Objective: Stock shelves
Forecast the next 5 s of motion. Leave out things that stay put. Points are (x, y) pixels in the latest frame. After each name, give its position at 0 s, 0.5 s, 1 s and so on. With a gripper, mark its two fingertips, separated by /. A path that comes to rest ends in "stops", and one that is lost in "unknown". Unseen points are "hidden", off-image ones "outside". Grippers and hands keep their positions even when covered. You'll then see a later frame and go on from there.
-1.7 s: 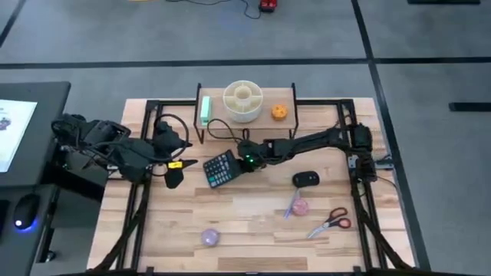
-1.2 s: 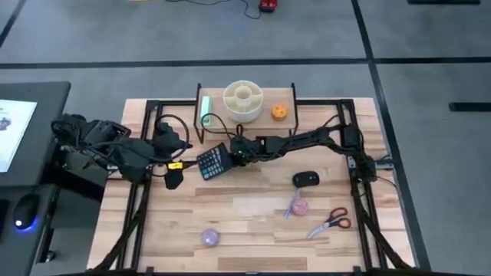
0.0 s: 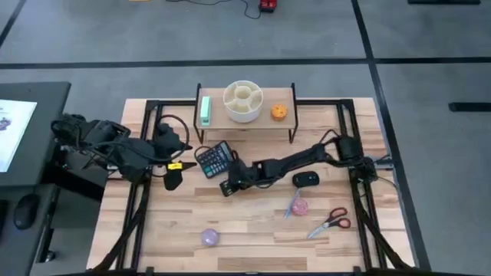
black calculator: (216, 159) (216, 154) (214, 148) (214, 146) (214, 146) (214, 146) (213, 147) (209, 148) stops
right gripper: (231, 155)/(234, 151) (227, 143)/(231, 140) (225, 139)/(229, 135) (225, 139)/(229, 136) (226, 139)/(229, 136) (226, 140)/(229, 137) (225, 144)/(229, 141) (222, 146)/(225, 143) (222, 150)/(226, 147) (224, 153)/(228, 150) (220, 153)/(224, 151)

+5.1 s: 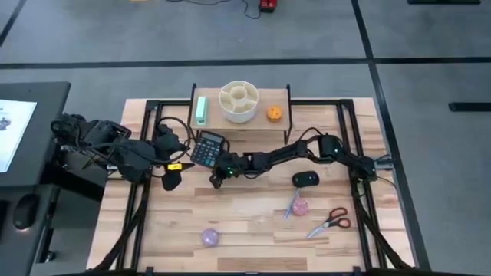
black calculator: (208, 150) (213, 142) stops
right gripper: (219, 153)/(223, 151) (226, 135)/(230, 132) (229, 145)/(232, 142) (227, 137)/(231, 134) (226, 136)/(229, 133) (228, 139)/(232, 136) (225, 150)/(229, 148) (223, 145)/(227, 143) (225, 133)/(229, 130) (229, 147)/(232, 144) (300, 146)/(306, 144)

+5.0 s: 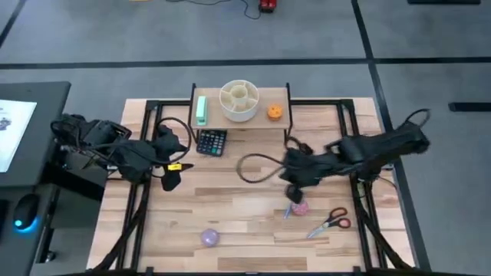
right gripper: (300, 146)/(306, 144) (292, 189)/(309, 176) (290, 211)/(298, 195) (292, 212)/(302, 197) (293, 212)/(303, 199) (293, 211)/(302, 199) (285, 198)/(294, 187) (266, 156)/(277, 148) (263, 136)/(275, 130) (262, 143)/(274, 136) (261, 149)/(274, 142)

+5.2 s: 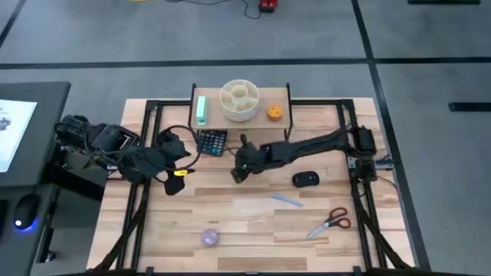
right gripper: (261, 151)/(273, 144) (261, 148)/(274, 143) (263, 144)/(277, 140) (266, 141)/(280, 139) (267, 140)/(283, 139) (267, 148)/(286, 142) (274, 173)/(288, 160) (282, 195)/(288, 179) (283, 201)/(285, 184) (284, 197)/(287, 181) (285, 194)/(288, 177)

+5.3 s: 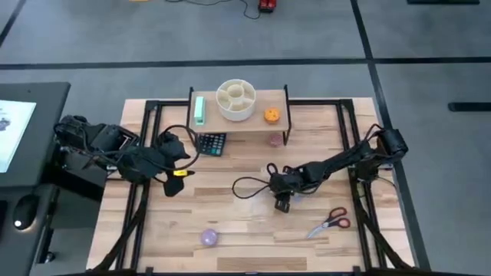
light blue pen: (288, 195) hidden hidden (285, 193) (283, 194) (283, 194) (283, 195) (282, 196) hidden hidden (277, 200)
right gripper: (286, 192)/(288, 174) (286, 192)/(289, 174) (286, 192)/(289, 173) (278, 194)/(281, 180) (272, 199)/(271, 187) (271, 199)/(270, 188) (272, 199)/(271, 188) (272, 199)/(271, 189) (270, 195)/(270, 191) (271, 181)/(271, 178) (271, 192)/(271, 185)

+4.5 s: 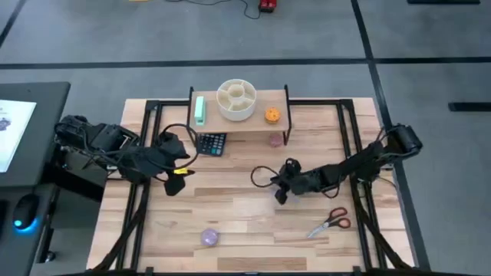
right gripper: (271, 181)/(271, 178) (271, 192)/(271, 185) (269, 201)/(269, 191) (267, 211)/(267, 198) (260, 204)/(260, 199) (262, 194)/(262, 190) (264, 183)/(264, 180) (266, 191)/(266, 188) (268, 199)/(269, 195) (267, 192)/(268, 189) (266, 189)/(267, 185)

